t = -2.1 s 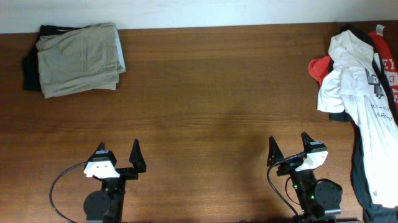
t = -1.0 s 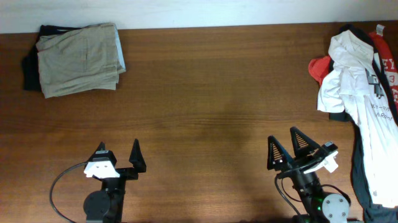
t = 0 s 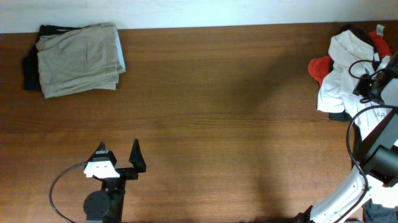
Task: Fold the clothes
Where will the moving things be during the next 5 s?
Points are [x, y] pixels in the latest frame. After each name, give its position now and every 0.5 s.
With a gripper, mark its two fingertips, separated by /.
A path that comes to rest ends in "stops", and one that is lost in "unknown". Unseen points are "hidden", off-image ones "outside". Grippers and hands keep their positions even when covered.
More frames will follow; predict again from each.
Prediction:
white t-shirt with robot print: [366, 108] [364, 108] [342, 107] [248, 125] [248, 125] [248, 125] [247, 125] [218, 123] [185, 121] [196, 115] [208, 109]
robot's left gripper: [103, 143]/[135, 140] [103, 143]/[135, 140] [103, 143]/[135, 140] [103, 143]/[135, 140] [114, 135]/[145, 139] [133, 128]/[155, 122] [130, 131]/[143, 128] [91, 101]/[91, 101] [77, 124]/[77, 124] [85, 121]/[85, 121] [92, 127]/[105, 118]
robot's right gripper: [359, 88]/[375, 94] [367, 91]/[367, 91] [238, 45]/[238, 45] [167, 83]/[195, 77] [297, 97]/[332, 111] [289, 94]/[323, 107] [288, 93]/[321, 107] [282, 98]/[314, 111] [234, 97]/[256, 105] outside [268, 69]/[307, 77]

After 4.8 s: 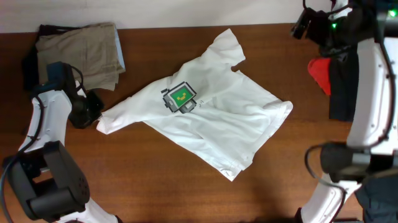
white t-shirt with robot print: [209, 108] [208, 109] [207, 109] [206, 109] [206, 109] [206, 109] [206, 109] [206, 109] [203, 109] [190, 110] [188, 134]
robot's left gripper: [101, 116]/[101, 116] [81, 139]/[103, 122] [78, 138]/[94, 125] [83, 133]/[83, 133] [83, 133]/[83, 133] [83, 133]/[83, 133] [83, 133]/[83, 133] [83, 133]/[83, 133] [83, 133]/[83, 133] [84, 134]/[84, 134] [16, 122]/[16, 122]
robot's right gripper: [291, 32]/[319, 47] [240, 136]/[275, 138] [221, 158]/[252, 160] [220, 161]/[250, 166] [218, 173]/[239, 177] [229, 173]/[235, 175] [224, 170]/[238, 172] [221, 175]/[236, 176] [224, 176]/[234, 177] [240, 172]/[240, 172] [307, 102]/[307, 102]

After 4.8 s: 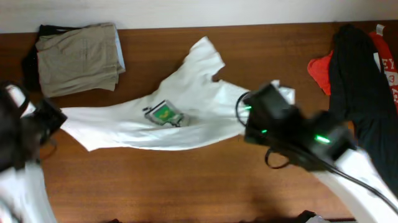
white t-shirt with robot print: [182, 110] [199, 171] [206, 128] [210, 87] [210, 87] [210, 87] [210, 87] [210, 87] [210, 87] [224, 120] [237, 69]
robot's left gripper: [57, 115]/[57, 115] outside [84, 9]/[84, 9] [87, 49]/[119, 33] [88, 126]/[120, 116] [136, 166]/[157, 160] [154, 161]/[156, 161] [156, 161]/[156, 161] [156, 161]/[156, 161] [130, 129]/[130, 129] [108, 27]/[108, 27]
robot's right gripper: [258, 126]/[258, 127] outside [321, 12]/[322, 13] [298, 35]/[332, 48] [301, 84]/[339, 97] [295, 87]/[326, 98] [300, 85]/[331, 98] [299, 98]/[312, 105] [294, 110]/[309, 119] [330, 94]/[330, 95] [369, 30]/[369, 30]

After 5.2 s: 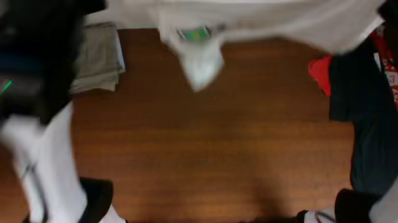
white t-shirt with robot print: [239, 22] [225, 71] [222, 112] [222, 127] [220, 128] [215, 129] [180, 125] [180, 125] [180, 125] [184, 130] [191, 128]
robot's left gripper: outside [134, 90]/[134, 90] [151, 182]/[151, 182] [125, 201]/[152, 191] [144, 106]/[144, 106] [139, 98]/[139, 98] [95, 73]/[125, 67] [109, 84]/[139, 78] stops
robot's right gripper: outside [316, 98]/[316, 98] [339, 132]/[340, 132] [310, 142]/[340, 161] [297, 117]/[307, 122] [295, 118]/[304, 123] [286, 125]/[310, 137] [276, 149]/[290, 153] [279, 152]/[285, 154] [287, 167]/[296, 171] [270, 87]/[291, 95]

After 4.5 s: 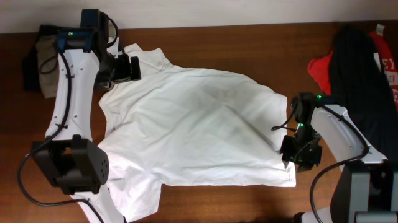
white t-shirt with robot print: [184, 130] [191, 128] [198, 125] [201, 124] [201, 124] [204, 125] [211, 126] [214, 125] [216, 122] [217, 120] [212, 119]
robot's left gripper: [109, 84]/[139, 78] [109, 84]/[139, 78] [109, 83]/[139, 77] [110, 81]/[140, 75] [139, 96]/[139, 96] [140, 105]/[140, 105] [146, 60]/[146, 60] [155, 67]/[155, 67] [128, 42]/[129, 41] [150, 96]/[150, 96] [128, 85]/[128, 85]
robot's right gripper: [287, 167]/[296, 171] [270, 87]/[291, 95] [277, 82]/[277, 82] [278, 87]/[305, 96] [277, 108]/[277, 108] [287, 118]/[288, 118] [303, 74]/[314, 81] [282, 85]/[288, 87] [299, 44]/[323, 53] [281, 92]/[294, 96] [313, 99]/[313, 99]

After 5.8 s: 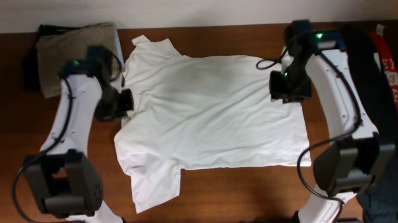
white t-shirt with robot print: [203, 117] [203, 117] [200, 118] [200, 118] [200, 118] [200, 118] [200, 118] [200, 119] [198, 120] [199, 105] [199, 96]
robot's left gripper: [125, 114]/[125, 114] [125, 120]/[125, 120] [99, 125]/[99, 125] [67, 87]/[88, 79] [103, 159]/[138, 150] [129, 204]/[153, 189] [147, 196]/[150, 194] [149, 194]/[149, 194] [142, 189]/[142, 189] [132, 120]/[132, 120] [106, 105]/[128, 96]
robot's right gripper: [271, 99]/[284, 101] [265, 129]/[272, 131] [296, 145]/[296, 145] [313, 112]/[336, 126] [294, 141]/[326, 156] [284, 137]/[313, 152] [281, 147]/[303, 163] [294, 157]/[302, 166] [306, 151]/[306, 152] [301, 109]/[301, 109] [301, 80]/[323, 95]

